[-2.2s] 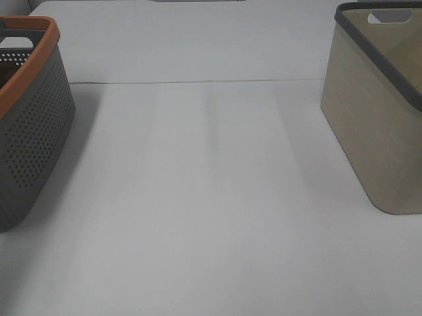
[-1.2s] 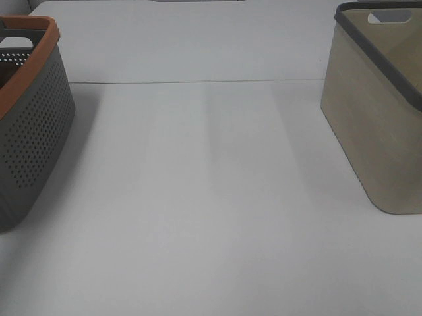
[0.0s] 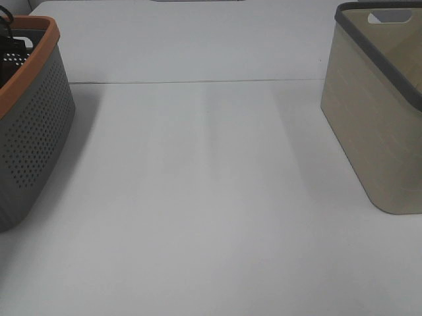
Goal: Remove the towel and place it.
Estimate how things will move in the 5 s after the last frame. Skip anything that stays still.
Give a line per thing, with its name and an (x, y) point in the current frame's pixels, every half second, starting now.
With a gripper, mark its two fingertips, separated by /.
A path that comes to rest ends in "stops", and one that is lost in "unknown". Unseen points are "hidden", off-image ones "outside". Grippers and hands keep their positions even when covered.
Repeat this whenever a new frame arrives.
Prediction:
brown towel: (5, 75) (5, 75) (5, 72) (4, 61) (7, 23) (33, 18) (96, 21) (190, 38) (181, 39) (215, 48) (187, 49)
right gripper: outside outside outside outside outside outside outside outside (319, 93)/(342, 71) (244, 74)/(279, 49) (222, 58)/(263, 36)

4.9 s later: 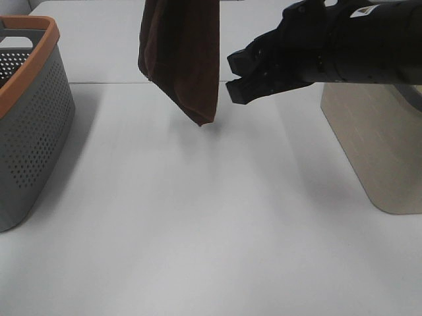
brown towel: (183, 49) (198, 50) (197, 51) (215, 51) (201, 52) (233, 55) (211, 55) (213, 60) (186, 74) (178, 74) (204, 58)
right gripper: (229, 63)/(270, 39) (203, 45)/(241, 25) (183, 46)/(220, 24) (176, 55)/(215, 31) (170, 63)/(209, 38) (171, 72)/(211, 47) (182, 69)/(211, 49) (192, 66)/(205, 57) (219, 59)/(224, 53) (235, 54)/(237, 48) outside

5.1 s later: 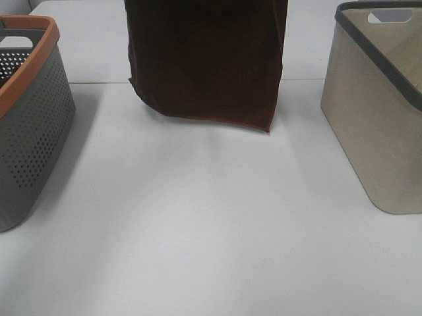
brown towel: (207, 55) (207, 47) (201, 60) (199, 86) (204, 111) (207, 133) (207, 153) (206, 170) stops
left gripper: outside outside (126, 22)/(131, 20) (117, 70)/(122, 68) (131, 123)/(137, 122) (126, 166)/(132, 164) (113, 184)/(133, 186) (91, 153)/(140, 162) (64, 61)/(130, 66) outside outside
right gripper: outside outside (280, 31)/(284, 29) (277, 68)/(282, 68) (283, 108)/(288, 108) (292, 152)/(297, 152) (292, 179)/(306, 178) (286, 163)/(316, 163) (291, 100)/(330, 101) (363, 50)/(391, 51) outside

